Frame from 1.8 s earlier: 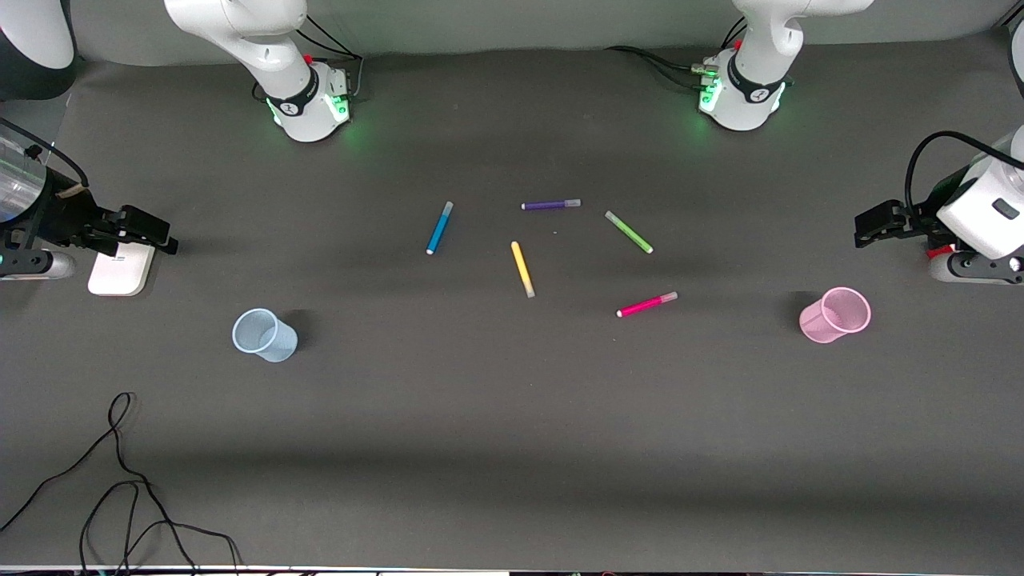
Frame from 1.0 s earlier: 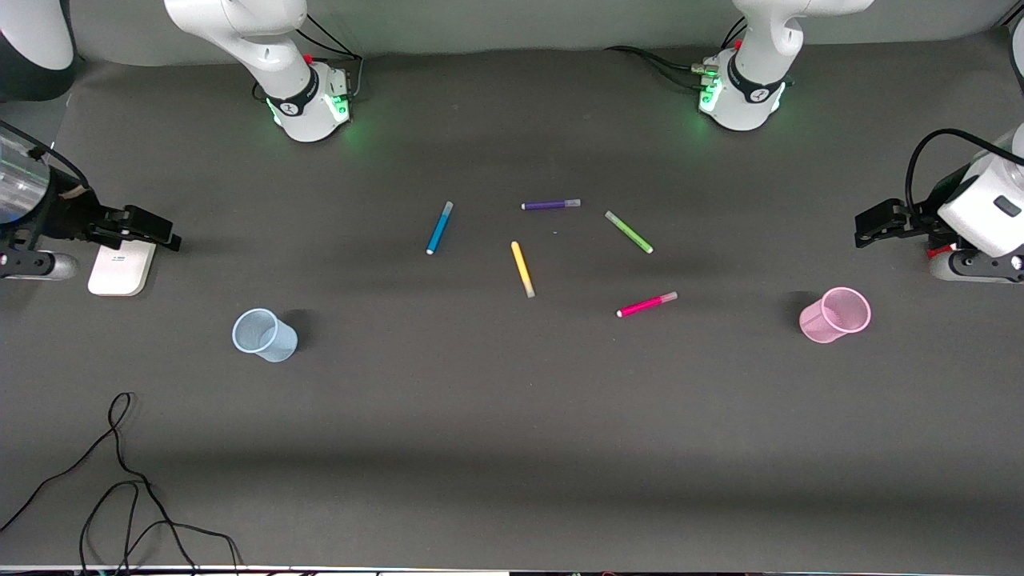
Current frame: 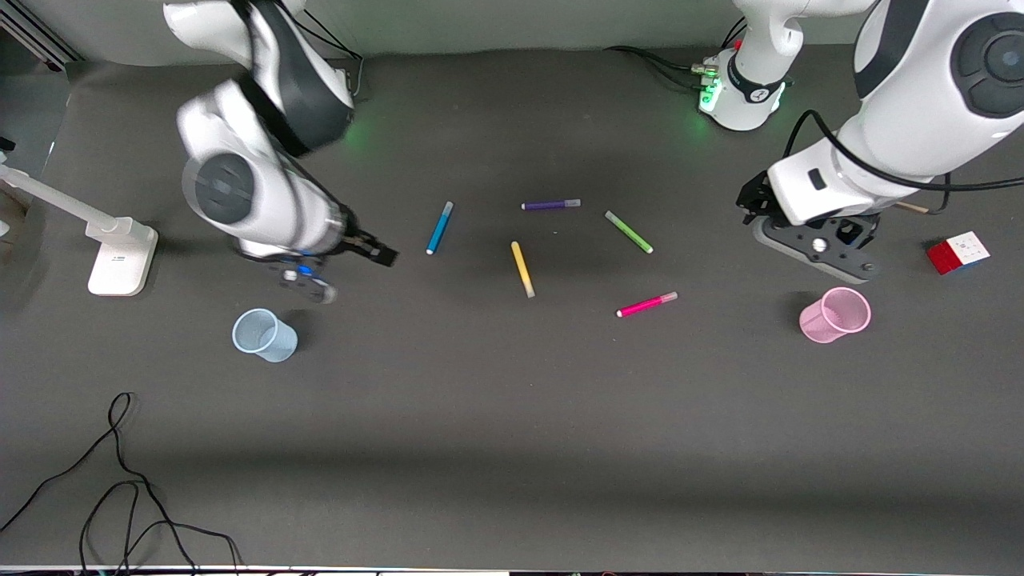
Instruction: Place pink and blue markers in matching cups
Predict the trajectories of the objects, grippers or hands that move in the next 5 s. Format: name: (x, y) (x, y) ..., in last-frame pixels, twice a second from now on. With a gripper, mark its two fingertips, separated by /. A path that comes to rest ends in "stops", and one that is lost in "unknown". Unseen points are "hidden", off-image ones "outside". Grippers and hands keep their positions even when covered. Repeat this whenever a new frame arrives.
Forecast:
blue marker: (440, 227) (440, 227) (440, 227) (439, 228) (434, 230) (378, 250) (253, 265) (194, 275) (208, 284) (230, 292) (253, 299)
pink marker: (646, 304) (646, 304) (646, 304) (646, 304) (646, 304) (646, 304) (646, 304) (646, 304) (680, 306) (735, 310) (789, 314)
robot's left gripper: (749, 219)/(810, 247) (721, 219)/(766, 263) (700, 217)/(737, 263) (675, 247)/(705, 288) (659, 267)/(684, 303) (654, 279)/(677, 314) (652, 283)/(675, 317) (653, 288)/(671, 314) (660, 302)/(665, 308) (682, 311)/(688, 317) (776, 292)/(784, 297)
robot's right gripper: (346, 229)/(390, 254) (412, 215)/(447, 239) (421, 203)/(452, 223) (437, 204)/(458, 216) (442, 207)/(449, 211) (414, 231)/(421, 237) (271, 232)/(277, 241) (202, 244)/(205, 252) (248, 269)/(252, 276) (257, 272)/(262, 277) (265, 273)/(270, 278)

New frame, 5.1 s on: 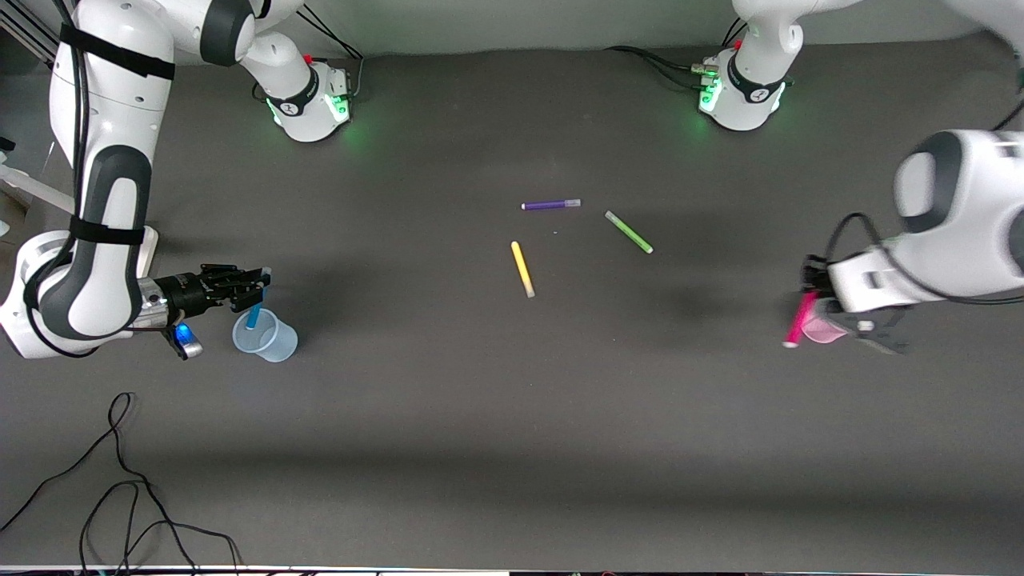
blue marker: (258, 301) (261, 313) (265, 326) stops
pink marker: (802, 315) (833, 302) (864, 289) (877, 281) (857, 285) (846, 295) (843, 306) stops
robot's left gripper: (806, 289)/(815, 293) (881, 270)/(890, 273) (890, 262)/(900, 264) (877, 259)/(886, 260) (860, 262)/(869, 263) (849, 274)/(858, 275) (845, 281)/(881, 287) (870, 285)/(928, 293) (890, 283)/(954, 291) (871, 269)/(938, 274) (865, 253)/(933, 258)
robot's right gripper: (267, 273)/(273, 278) (267, 280)/(272, 285) (254, 285)/(269, 300) (238, 292)/(262, 312) (171, 311)/(206, 327) (115, 321)/(158, 338) (111, 323)/(160, 338) (100, 294)/(152, 300) (131, 238)/(185, 236) (128, 240)/(186, 232) (106, 253)/(164, 246)

